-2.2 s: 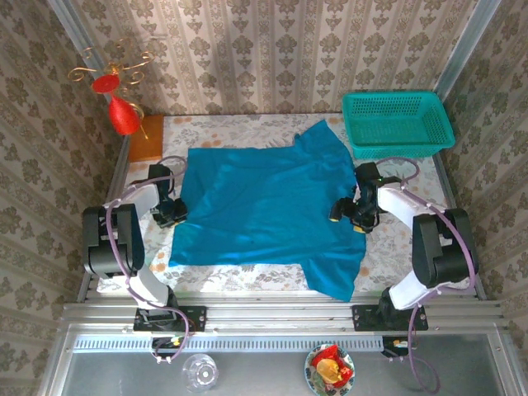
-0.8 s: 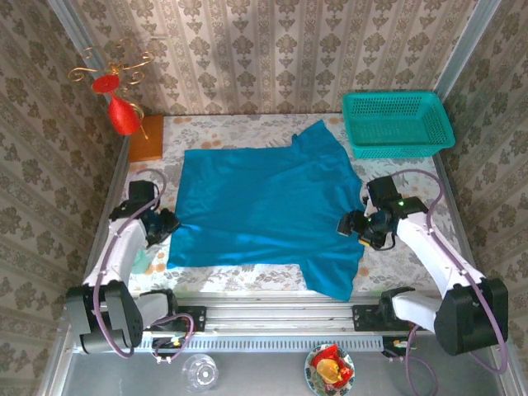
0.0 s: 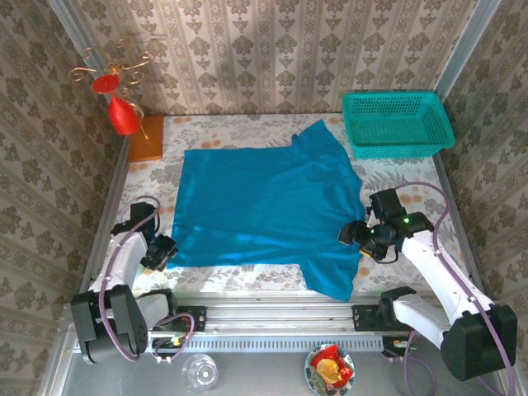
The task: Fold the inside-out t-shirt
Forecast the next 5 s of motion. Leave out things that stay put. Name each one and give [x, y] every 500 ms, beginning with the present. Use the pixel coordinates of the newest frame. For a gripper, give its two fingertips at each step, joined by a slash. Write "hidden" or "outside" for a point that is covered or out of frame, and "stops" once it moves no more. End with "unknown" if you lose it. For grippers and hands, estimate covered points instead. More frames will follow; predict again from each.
teal t-shirt: [272, 210] [272, 210] [272, 210] [273, 210] [273, 210] [273, 209] [273, 207] [273, 198] [272, 193] stops
pale green translucent cup: [126, 267] [116, 261] [113, 257] [112, 257] hidden hidden [118, 267] hidden hidden hidden hidden
robot's left gripper: [166, 264]/[172, 257] [169, 272]/[174, 265] [173, 266]/[173, 265] [172, 256]/[172, 256] [173, 256]/[174, 256] [171, 257]/[171, 256] [168, 252]/[168, 251] [168, 233]/[169, 232] [170, 226]/[170, 225] [170, 220]/[172, 218] [169, 212]/[175, 207]
robot's right gripper: [342, 240]/[360, 250] [344, 242]/[362, 252] [346, 249]/[363, 258] [347, 281]/[362, 286] [338, 287]/[347, 291] [346, 284]/[347, 285] [351, 268]/[352, 268] [345, 220]/[345, 220] [340, 198]/[340, 198] [336, 192]/[337, 193] [336, 189]/[342, 191]

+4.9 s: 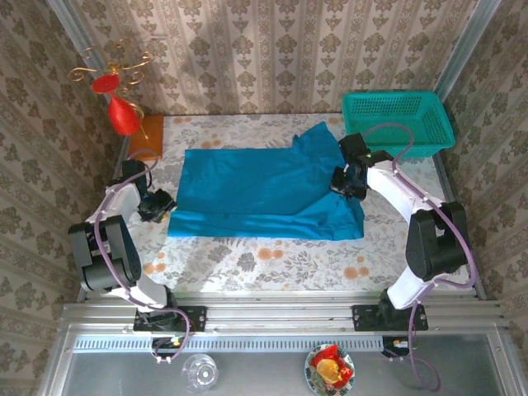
teal t-shirt: [271, 191] [273, 195] [274, 199] stops
robot's left gripper: [168, 215]/[174, 209] [184, 216]/[184, 216] [187, 226]/[188, 226] [190, 240]/[191, 239] [195, 228]/[197, 227] [195, 228]/[198, 226] [194, 226]/[196, 224] [200, 224]/[202, 222] [214, 219]/[217, 217] [275, 203]/[280, 203] [298, 207]/[302, 207]
robot's right gripper: [338, 191]/[340, 192] [333, 199]/[348, 205] [331, 220]/[353, 233] [343, 235]/[364, 250] [314, 230]/[334, 246] [309, 222]/[325, 241] [295, 183]/[310, 199] [304, 210]/[323, 224] [282, 188]/[298, 200] [333, 194]/[348, 201] [338, 203]/[345, 205]

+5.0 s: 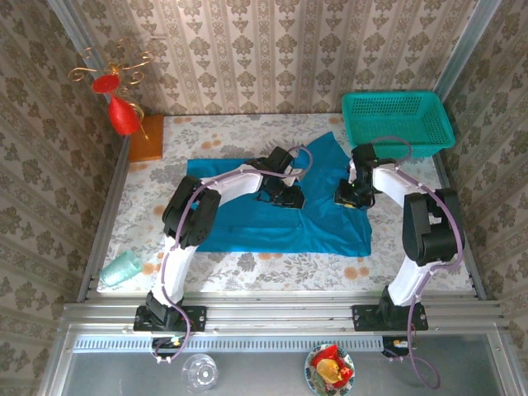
teal t-shirt: [276, 202] [276, 202] [276, 202] [277, 203] [284, 205] [283, 206] [280, 211] stops
robot's left gripper: [298, 207]/[302, 207] [300, 206]/[300, 206] [297, 206]/[298, 206] [292, 199]/[296, 199] [229, 203]/[235, 202] [199, 242]/[203, 240] [186, 255]/[191, 251] [181, 233]/[187, 228] [183, 170]/[191, 167] [186, 168]/[192, 167] [187, 173]/[193, 173]
robot's right gripper: [338, 202]/[345, 204] [337, 190]/[338, 191] [343, 200]/[349, 201] [353, 232]/[357, 233] [365, 235]/[372, 237] [344, 240]/[354, 246] [344, 243]/[357, 255] [345, 230]/[358, 242] [340, 191]/[354, 200] [340, 186]/[353, 195] [340, 186]/[354, 195]

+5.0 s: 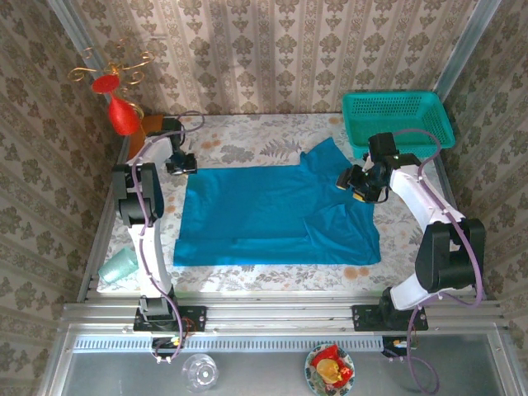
teal t-shirt: [280, 212] [276, 210] [270, 209] [270, 209] [270, 209] [270, 209] [270, 209] [270, 209] [269, 209] [269, 213] [270, 220]
robot's left gripper: [187, 173]/[193, 173] [183, 173]/[184, 173] [175, 175]/[176, 175] [176, 174]/[177, 174] [178, 174]/[179, 174] [178, 174]/[179, 174] [178, 174]/[178, 174] [178, 174]/[179, 174] [179, 165]/[179, 165] [179, 172]/[179, 172] [171, 197]/[171, 197]
robot's right gripper: [340, 186]/[354, 195] [337, 179]/[351, 186] [327, 151]/[336, 152] [321, 134]/[328, 132] [316, 138]/[323, 135] [319, 143]/[326, 141] [327, 151]/[333, 150] [331, 151]/[331, 151] [346, 148]/[346, 148] [354, 162]/[354, 162] [358, 192]/[359, 192]

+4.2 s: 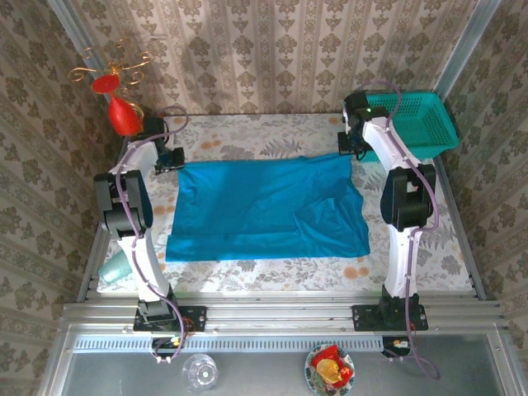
teal t-shirt: [269, 210] [270, 216] [270, 223] [271, 228] stops
robot's left gripper: [179, 166]/[180, 166] [174, 179]/[175, 179] [165, 203]/[166, 203] [166, 222]/[167, 221] [167, 217]/[173, 213] [187, 216]/[195, 213] [167, 229]/[176, 223] [166, 230]/[174, 224] [166, 230]/[175, 224] [171, 228]/[179, 223] [170, 228]/[179, 223]
robot's right gripper: [351, 151]/[351, 151] [356, 173]/[356, 173] [359, 201]/[359, 201] [359, 216]/[360, 216] [340, 204]/[351, 205] [308, 196]/[321, 196] [304, 192]/[313, 192] [315, 197]/[315, 196] [318, 245]/[327, 244] [321, 208]/[339, 207] [330, 219]/[347, 217]

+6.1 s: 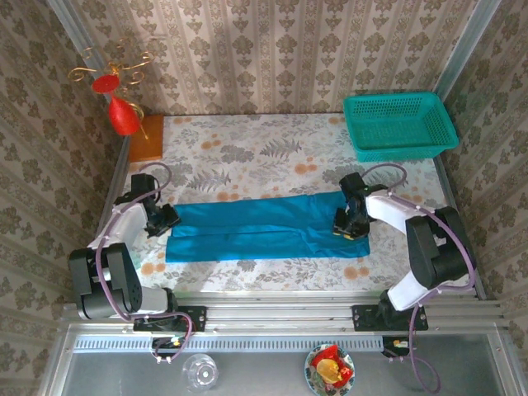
robot's left gripper: [169, 227]/[176, 223] [174, 226]/[180, 221] [180, 232]/[182, 230] [178, 237]/[183, 233] [198, 213]/[203, 210] [204, 235]/[209, 232] [199, 243]/[204, 240] [189, 226]/[194, 223] [178, 223]/[186, 218] stops
robot's right gripper: [338, 233]/[346, 235] [346, 232]/[354, 236] [348, 222]/[357, 226] [349, 220]/[358, 224] [314, 212]/[321, 214] [270, 214]/[277, 215] [265, 223]/[272, 224] [269, 241]/[275, 242] [273, 222]/[280, 223] [290, 220]/[296, 222] [294, 220]/[301, 222]

